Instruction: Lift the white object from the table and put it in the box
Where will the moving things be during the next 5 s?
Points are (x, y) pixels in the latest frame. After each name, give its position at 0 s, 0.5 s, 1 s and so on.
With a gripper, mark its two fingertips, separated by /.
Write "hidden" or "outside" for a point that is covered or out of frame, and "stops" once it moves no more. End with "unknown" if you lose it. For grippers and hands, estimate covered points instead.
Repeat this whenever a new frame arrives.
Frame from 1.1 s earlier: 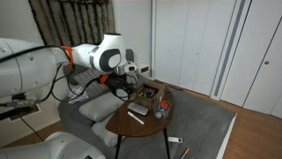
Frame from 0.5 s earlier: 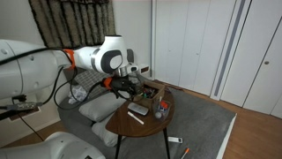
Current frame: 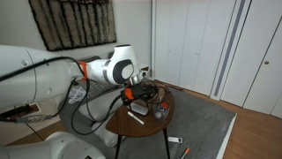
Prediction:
white marker pen: (136, 118) (136, 118) (136, 118) (136, 118) (136, 118) (136, 118) (135, 119) (142, 108) (148, 97) (153, 86) (156, 77)
gripper: (147, 105)/(132, 109) (149, 107)/(135, 112) (145, 108)/(132, 113) (139, 112)/(128, 116) (139, 115)/(129, 119) (138, 118)/(132, 120) (136, 118)/(134, 119) (136, 104)/(134, 105) (147, 95)/(145, 95) (155, 82)/(153, 83) (157, 76)/(154, 77)

